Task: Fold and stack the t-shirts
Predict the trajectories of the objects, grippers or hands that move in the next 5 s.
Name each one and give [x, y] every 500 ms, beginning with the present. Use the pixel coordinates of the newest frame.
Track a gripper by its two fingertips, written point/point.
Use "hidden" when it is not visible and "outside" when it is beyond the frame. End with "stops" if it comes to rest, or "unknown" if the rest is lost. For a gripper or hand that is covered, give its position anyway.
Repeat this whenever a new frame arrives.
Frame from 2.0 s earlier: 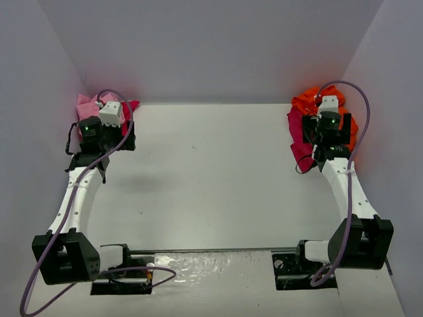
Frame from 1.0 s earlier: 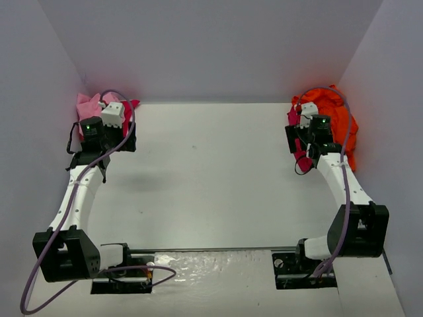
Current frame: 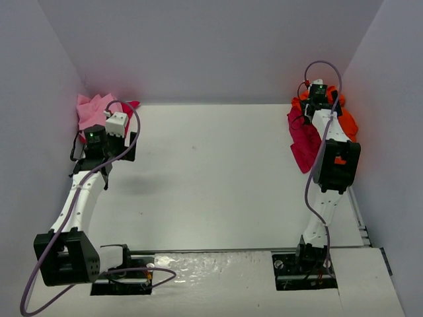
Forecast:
crimson t-shirt: [307, 139] [307, 139] [307, 139] [307, 139] [307, 139] [307, 139] [307, 139] [307, 138] [291, 124] [223, 160] [212, 176]
left gripper: [111, 130]/[133, 133] [112, 133]/[135, 135] [114, 136]/[137, 139] [115, 137]/[138, 141] [115, 137]/[138, 141] [115, 137]/[138, 141] [115, 138]/[138, 141] [115, 138]/[138, 141] [108, 121]/[131, 124] [112, 122]/[135, 125] [138, 122]/[159, 128]
right gripper: [303, 102]/[335, 92] [306, 122]/[330, 115] [312, 120]/[334, 115] [314, 116]/[337, 112] [314, 116]/[338, 112] [286, 123]/[307, 117] [280, 133]/[297, 126] [297, 146]/[301, 144] [258, 113]/[261, 111] [252, 124]/[254, 121] [243, 138]/[251, 134]

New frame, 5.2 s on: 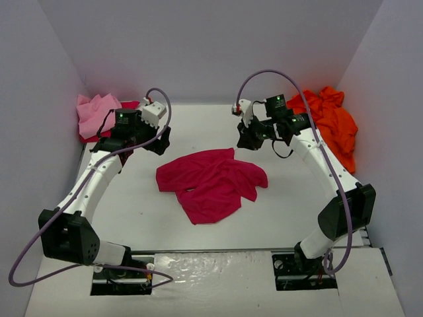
crimson t-shirt: [210, 182] [210, 182] [210, 182] [210, 182] [210, 182] [210, 182] [210, 182] [210, 181] [224, 167] [234, 162] [237, 166]
left gripper: [149, 122]/[169, 129] [163, 124]/[182, 133] [199, 141]/[214, 152] [185, 127]/[200, 136] [173, 120]/[189, 128] [169, 117]/[185, 126] [169, 119]/[185, 127] [169, 119]/[184, 128] [170, 111]/[187, 119] [185, 120]/[200, 129] [205, 140]/[218, 150]
right gripper: [239, 143]/[251, 139] [237, 131]/[254, 124] [264, 118]/[282, 112] [245, 153]/[261, 150] [238, 179]/[256, 184] [232, 188]/[251, 197] [231, 187]/[251, 196] [236, 173]/[246, 177] [263, 117]/[266, 116] [275, 99]/[278, 97] [275, 107]/[278, 105]

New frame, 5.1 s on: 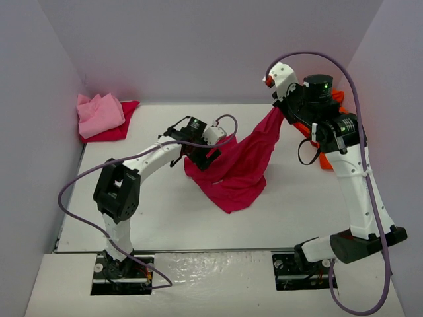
crimson t-shirt: [238, 166] [237, 168] [237, 169] [237, 169] [224, 142] [205, 112] [203, 113] [203, 118] [204, 109] [212, 123] [217, 153]
left gripper: [208, 143]/[221, 153] [205, 148]/[217, 159] [208, 160]/[216, 168] [205, 163]/[207, 165] [164, 116]/[166, 118] [115, 74]/[119, 76] [96, 69]/[100, 70] [97, 72]/[101, 74] [97, 84]/[101, 86] [95, 86]/[99, 87] [137, 88]/[140, 89]
right gripper: [275, 108]/[278, 106] [272, 113]/[275, 111] [272, 114]/[275, 112] [271, 116]/[274, 114] [279, 101]/[282, 99] [302, 75]/[306, 74] [331, 56]/[335, 56] [331, 56]/[335, 55] [330, 68]/[334, 67] [345, 62]/[349, 61] [302, 70]/[306, 69]

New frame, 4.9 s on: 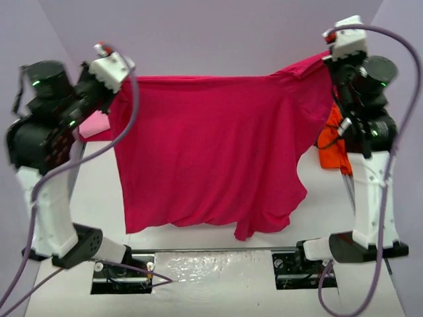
crimson t-shirt: [215, 149] [217, 157] [213, 155] [211, 149] [212, 152] [213, 160] stops
left gripper: [122, 80]/[126, 81] [154, 104]/[157, 105] [159, 115]/[161, 117] [156, 107]/[159, 108] [149, 112]/[152, 113] [148, 129]/[151, 131] [149, 133]/[154, 135] [148, 128]/[161, 133] [146, 117]/[149, 118] [155, 130]/[158, 132] [153, 131]/[156, 132]
right gripper: [327, 56]/[331, 55] [267, 95]/[269, 94] [249, 108]/[251, 108] [247, 100]/[249, 99] [247, 107]/[250, 106] [249, 125]/[251, 124] [249, 131]/[255, 132] [247, 136]/[263, 143] [251, 118]/[253, 118] [242, 125]/[245, 126] [248, 129]/[251, 130]

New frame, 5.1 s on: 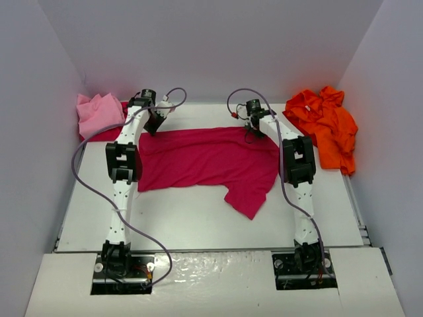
left gripper: [153, 131]/[155, 132] [148, 130]/[151, 131] [144, 107]/[157, 110] [144, 137]/[159, 141] [145, 170]/[162, 175] [145, 176]/[162, 180] [145, 177]/[162, 180] [145, 176]/[161, 180] [145, 177]/[161, 180] [148, 177]/[156, 179] [146, 176]/[148, 178]
right gripper: [249, 129]/[252, 130] [250, 128]/[253, 129] [249, 119]/[263, 128] [256, 136]/[272, 146] [249, 160]/[270, 170] [246, 180]/[269, 190] [239, 201]/[265, 209] [230, 220]/[257, 223] [225, 221]/[252, 225] [235, 212]/[248, 214] [250, 197]/[253, 198]

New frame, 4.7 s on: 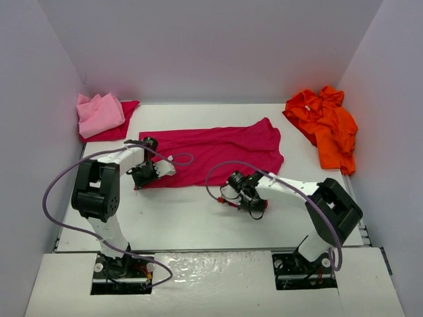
crimson t-shirt: [214, 160] [213, 165] [211, 169] [211, 170] [211, 167] [211, 161] [210, 160] [210, 160] [210, 159] [206, 156] [202, 158]
left gripper: [149, 176]/[152, 178] [143, 176]/[145, 178] [139, 177]/[142, 179] [144, 165]/[147, 166] [146, 155]/[148, 157] [144, 146]/[156, 147] [144, 128]/[158, 130] [146, 129]/[149, 131] [152, 140]/[156, 141] [153, 148]/[156, 149] [165, 171]/[168, 172]
right gripper: [243, 206]/[246, 207] [257, 189]/[260, 190] [265, 181]/[268, 182] [255, 164]/[257, 165] [252, 148]/[255, 149] [248, 140]/[263, 148] [252, 134]/[267, 141] [247, 140]/[251, 142] [243, 158]/[246, 160] [245, 151]/[249, 153] [241, 137]/[244, 139]

